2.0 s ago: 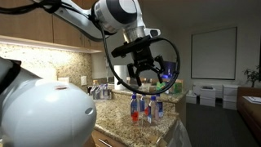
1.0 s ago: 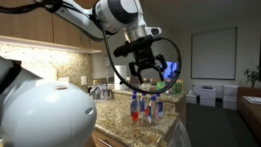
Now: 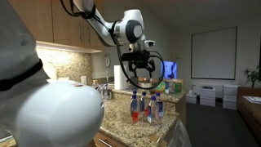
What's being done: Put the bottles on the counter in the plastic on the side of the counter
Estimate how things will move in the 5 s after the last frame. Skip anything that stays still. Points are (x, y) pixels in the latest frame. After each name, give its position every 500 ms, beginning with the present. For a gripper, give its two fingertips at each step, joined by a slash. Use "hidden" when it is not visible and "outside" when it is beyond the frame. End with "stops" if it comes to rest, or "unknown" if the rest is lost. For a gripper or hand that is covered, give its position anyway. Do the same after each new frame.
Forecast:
clear water bottle with blue cap: (153, 111) (153, 111) (153, 111) (153, 111) (153, 111) (154, 112) (155, 112) (155, 112) (155, 112) (156, 112) (159, 111)
gripper: (150, 77)/(137, 77) (152, 80)/(138, 80) (161, 89)/(147, 88) (156, 99)/(143, 95) (160, 98)/(147, 96) (155, 102)/(146, 102) (155, 102)/(152, 102) (156, 101)/(151, 101) (162, 98)/(151, 99) (159, 101)/(153, 101) (159, 100)/(154, 100)

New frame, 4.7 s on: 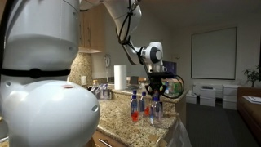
clear water bottle with blue cap: (157, 112) (160, 111) (175, 115) (179, 126) (179, 134) hidden hidden hidden hidden hidden hidden
gripper: (158, 101)/(153, 101) (161, 99)/(156, 99) (179, 100)/(174, 100) (190, 116)/(184, 113) (189, 128)/(184, 124) (192, 133)/(187, 129) (191, 130)/(181, 123) (181, 105)/(169, 99) (168, 84)/(156, 81) (165, 88)/(154, 86) (166, 94)/(154, 93)

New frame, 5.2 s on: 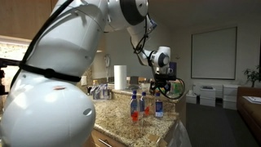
water bottle with dark blue label: (158, 106) (158, 107) (157, 107) (157, 107) (157, 107) (157, 108) (171, 110) (186, 114) (177, 132) (176, 138) (177, 143)
gripper: (165, 96)/(154, 95) (159, 98)/(154, 97) (158, 98)/(157, 98) (161, 97)/(154, 96) (164, 95)/(152, 94) (160, 97)/(154, 97) (165, 96)/(161, 96) (191, 103)/(185, 102) (185, 122)/(180, 118) (184, 130)/(179, 126) (186, 135)/(182, 130)

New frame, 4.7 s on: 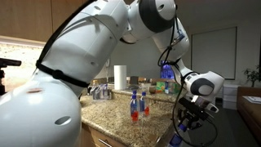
gripper: (184, 132)/(179, 127) (187, 137)/(182, 132) (186, 137)/(181, 132) (184, 129)/(173, 121) (174, 101)/(162, 96) (154, 83)/(143, 80) (149, 88)/(138, 87) (150, 92)/(139, 93) (148, 96)/(139, 97) (145, 96)/(141, 96) (144, 94)/(143, 94)

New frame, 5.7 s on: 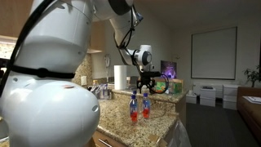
Fiji water bottle with red flower label: (146, 107) (146, 107) (146, 107) (146, 107) (146, 107) (149, 106) (158, 103) (175, 107) (188, 123) (178, 137) (175, 140)
gripper: (150, 92)/(141, 93) (152, 94)/(141, 95) (148, 96)/(143, 96) (148, 96)/(144, 97) (150, 96)/(141, 96) (148, 97)/(141, 97) (150, 95)/(145, 95) (179, 92)/(174, 91) (200, 116)/(193, 114) (183, 126)/(178, 123) (183, 132)/(178, 128)

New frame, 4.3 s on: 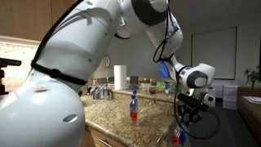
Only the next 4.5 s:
Fiji water bottle with red flower label: (179, 136) (176, 139) (177, 142) hidden hidden hidden hidden hidden hidden hidden
gripper: (187, 126)/(182, 123) (183, 130)/(178, 126) (183, 134)/(178, 130) (189, 133)/(183, 129) (187, 126)/(176, 118) (168, 91)/(157, 87) (145, 79)/(134, 76) (142, 85)/(131, 85) (140, 93)/(128, 94) (136, 99)/(127, 100)

